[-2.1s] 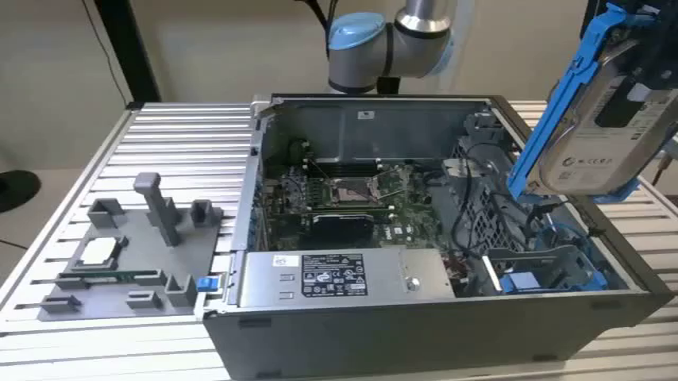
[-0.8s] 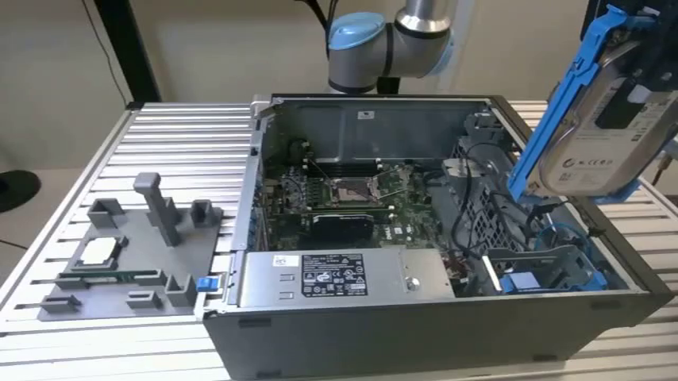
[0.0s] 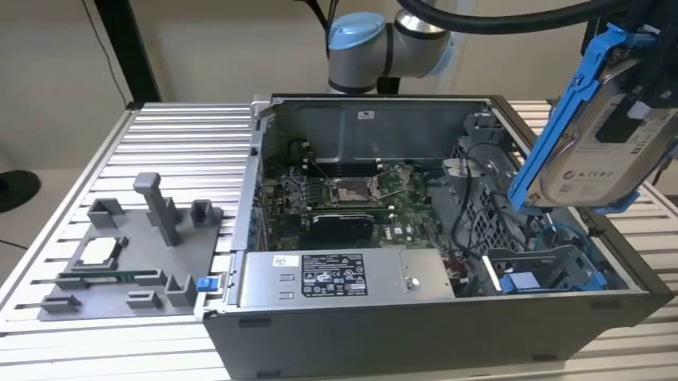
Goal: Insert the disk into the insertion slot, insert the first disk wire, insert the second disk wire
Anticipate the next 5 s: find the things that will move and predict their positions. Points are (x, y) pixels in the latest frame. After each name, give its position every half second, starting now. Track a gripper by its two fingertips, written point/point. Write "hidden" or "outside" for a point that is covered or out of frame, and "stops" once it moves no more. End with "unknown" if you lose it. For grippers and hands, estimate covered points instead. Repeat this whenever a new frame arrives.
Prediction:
hard disk in blue caddy: (611, 128) (609, 138) (607, 150) (605, 158) (603, 167) (602, 177) (598, 185) (594, 192) (590, 199) (584, 206) (581, 210)
gripper: (596, 130)/(596, 130) (594, 141)/(594, 141) (590, 149)/(590, 149) (588, 158)/(588, 158) (590, 166)/(590, 166) (589, 175)/(589, 175) (586, 182)/(586, 182) (582, 189)/(582, 189) (577, 194)/(577, 194) (571, 199)/(571, 199) (566, 203)/(566, 203)

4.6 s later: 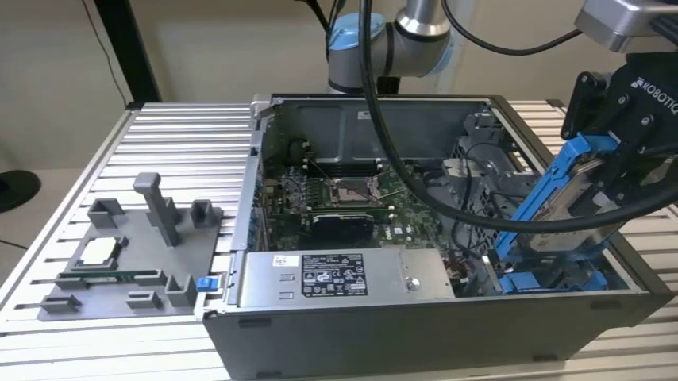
hard disk in blue caddy: (583, 207) (581, 211) (578, 214) (576, 218) (574, 221) (570, 225) (566, 230) (561, 235) (559, 238) (549, 248) (528, 270)
gripper: (570, 200)/(570, 200) (566, 204)/(566, 204) (564, 207)/(564, 207) (564, 211)/(564, 211) (564, 215)/(564, 215) (561, 219)/(561, 219) (557, 223)/(557, 223) (552, 229)/(552, 229) (549, 234)/(549, 234) (548, 234)/(548, 234) (537, 193)/(578, 264)

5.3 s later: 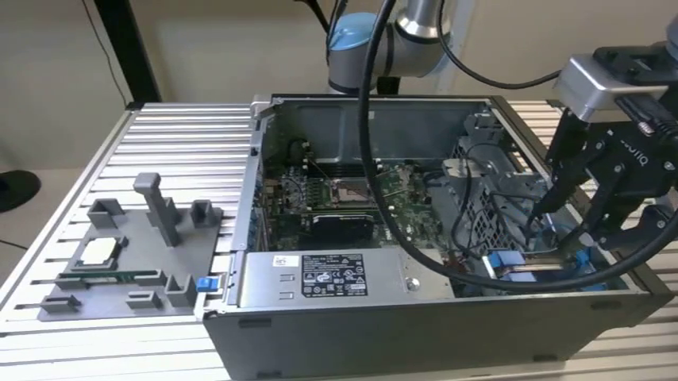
gripper: (541, 187)/(584, 259) (549, 173)/(595, 245) (541, 167)/(585, 235) (537, 165)/(581, 231) (530, 164)/(573, 228) (529, 165)/(572, 228) stops

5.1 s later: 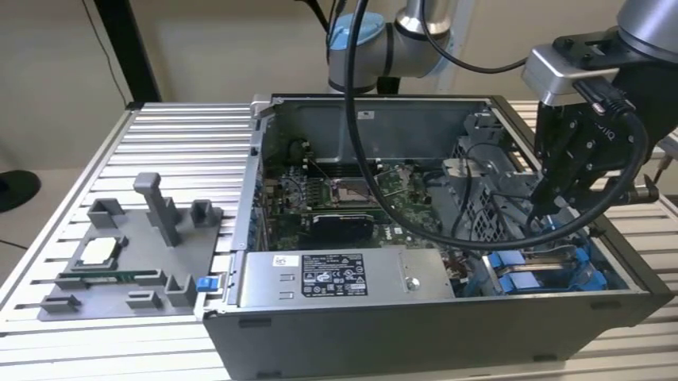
black disk wire with connector: (528, 210) (528, 210) (528, 211) (530, 213) (533, 214) (537, 214) stops
gripper: (532, 183)/(557, 220) (540, 205)/(540, 205) (544, 209)/(544, 209) (548, 214)/(548, 214) (555, 218)/(555, 218) (568, 223)/(568, 223) (574, 225)/(574, 225) (572, 222)/(572, 222) (569, 222)/(569, 222) (567, 227)/(567, 227) (567, 230)/(567, 230)

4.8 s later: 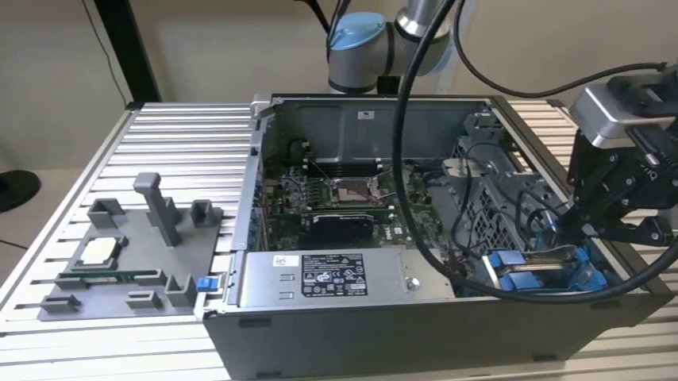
gripper: (567, 229)/(567, 229) (568, 232)/(568, 232) (565, 236)/(565, 236) (561, 241)/(561, 241) stops

